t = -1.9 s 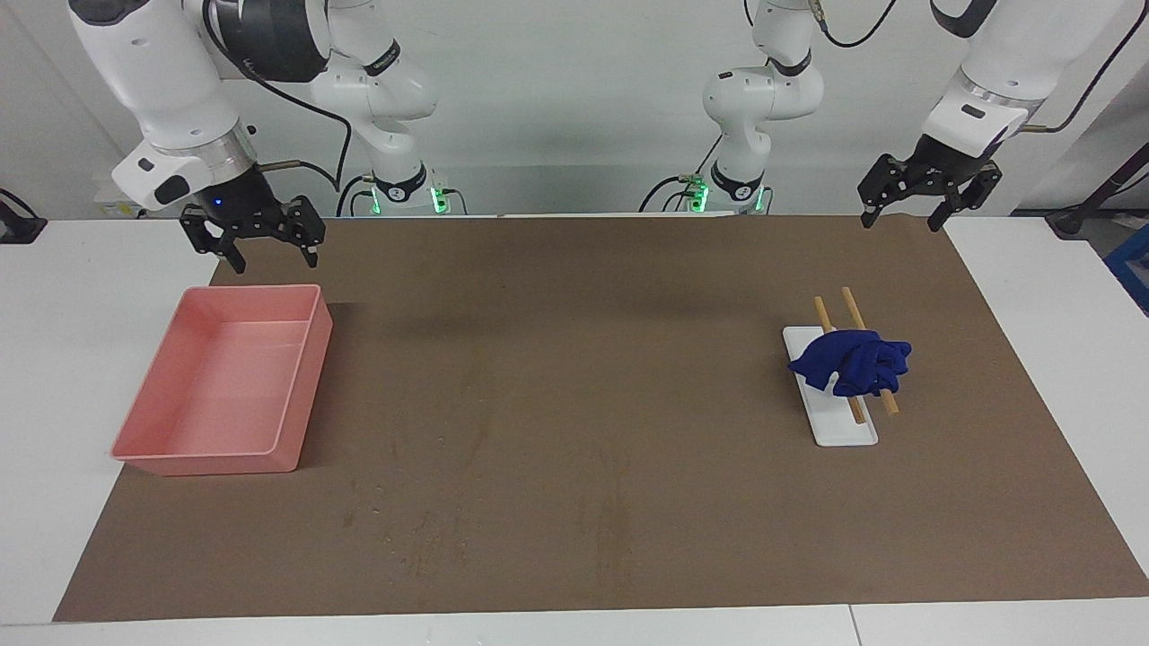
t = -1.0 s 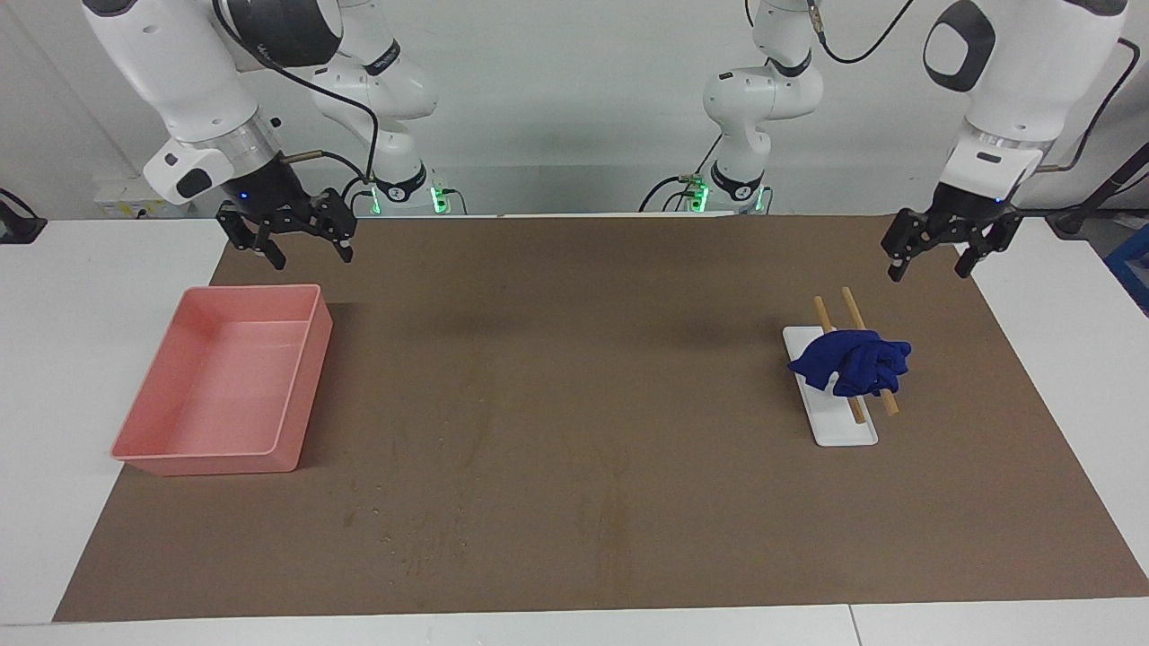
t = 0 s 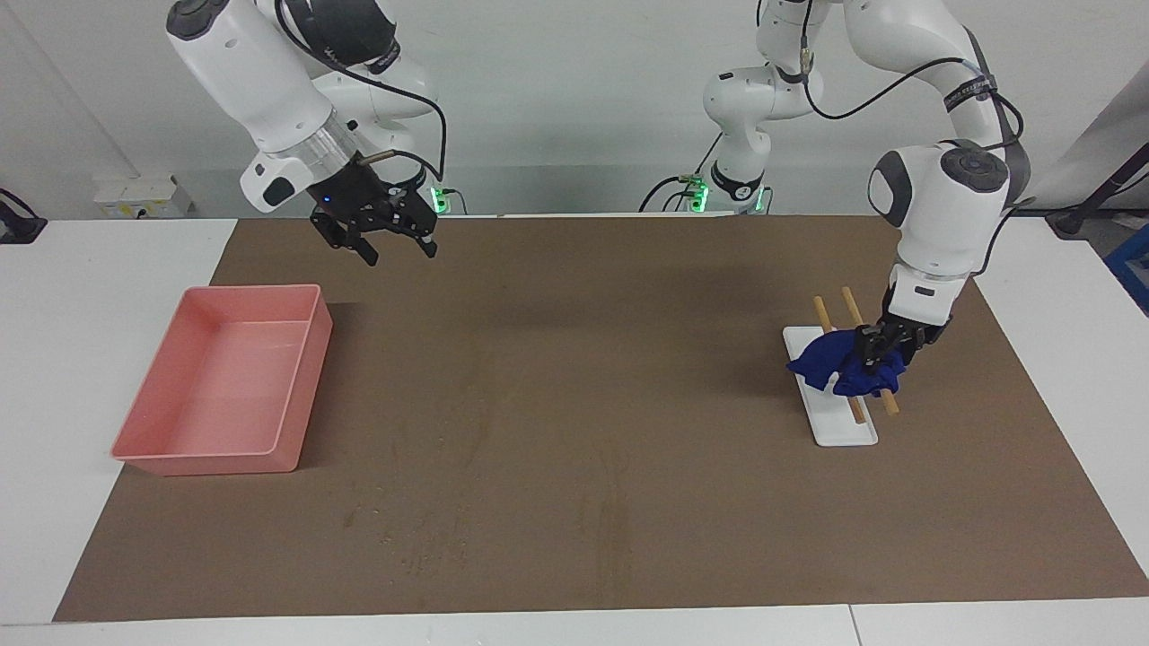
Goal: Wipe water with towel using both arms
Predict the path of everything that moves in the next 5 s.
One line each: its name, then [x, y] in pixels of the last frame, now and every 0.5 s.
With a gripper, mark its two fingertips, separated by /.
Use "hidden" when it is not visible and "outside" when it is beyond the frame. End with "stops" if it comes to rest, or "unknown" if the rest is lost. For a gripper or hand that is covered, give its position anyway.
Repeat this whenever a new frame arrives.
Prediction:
blue towel: [849, 362] [843, 358] [747, 333] [666, 314] [618, 305] [599, 301] [598, 299] [593, 301] [563, 314] [523, 331] [483, 349]
robot's left gripper: [873, 371]/[907, 361] [879, 353]/[887, 350] [804, 328]/[805, 322] [691, 304]/[690, 297] [640, 291]/[640, 284] [629, 280]/[627, 274] [623, 291]/[620, 285] [645, 302]/[640, 282] [717, 317]/[745, 298] stops
robot's right gripper: [379, 261]/[433, 253] [440, 265]/[488, 262] [513, 263]/[540, 275] [590, 271]/[599, 299] [603, 279]/[610, 308] [612, 294]/[617, 318] [616, 311]/[617, 316] [615, 304]/[618, 307] [552, 326]/[558, 326] [478, 326]/[485, 324] [471, 337]/[478, 336]

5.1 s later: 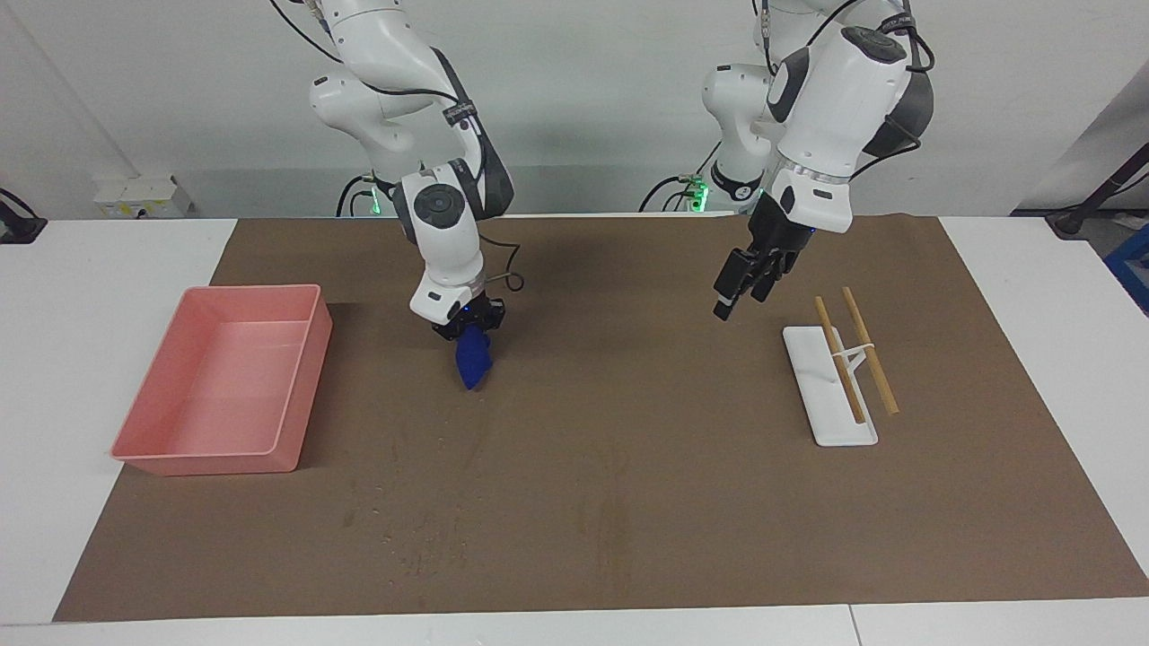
blue towel: [472, 353] [467, 383] [462, 413] [470, 435] [505, 437] [479, 448] [438, 446] [365, 407] [274, 385] [244, 380] [250, 384]
robot's left gripper: [726, 317]/[759, 300] [728, 316]/[763, 300] [728, 316]/[763, 300] [734, 311]/[774, 297] [848, 254]/[904, 251] [848, 234]/[911, 237] stops
robot's right gripper: [473, 343]/[479, 341] [479, 366]/[486, 364] [452, 402]/[459, 400] [468, 428]/[475, 426] [513, 426]/[520, 425] [474, 450]/[481, 448] [442, 464]/[450, 461] [350, 370]/[359, 366] [210, 331]/[219, 327] [234, 367]/[247, 361] [193, 341]/[252, 317]

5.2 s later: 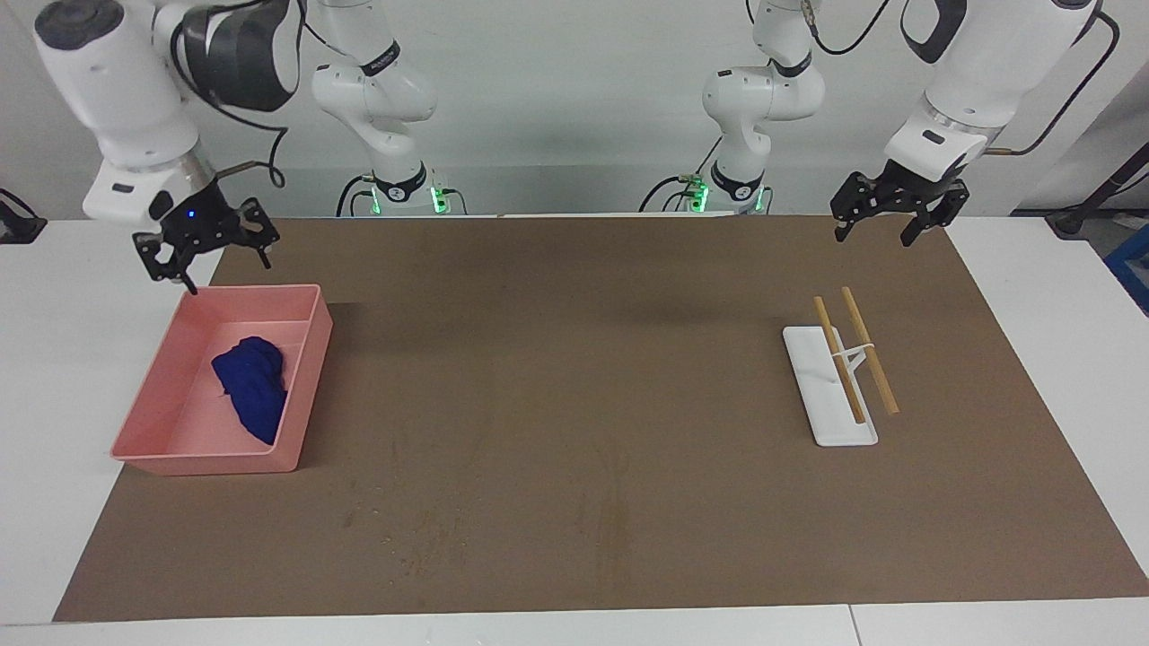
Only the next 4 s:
robot's right gripper: [198, 289]/[265, 265] [245, 219]/[314, 207] [261, 229]/[330, 219] [267, 229]/[336, 220] [262, 244]/[332, 238] stops

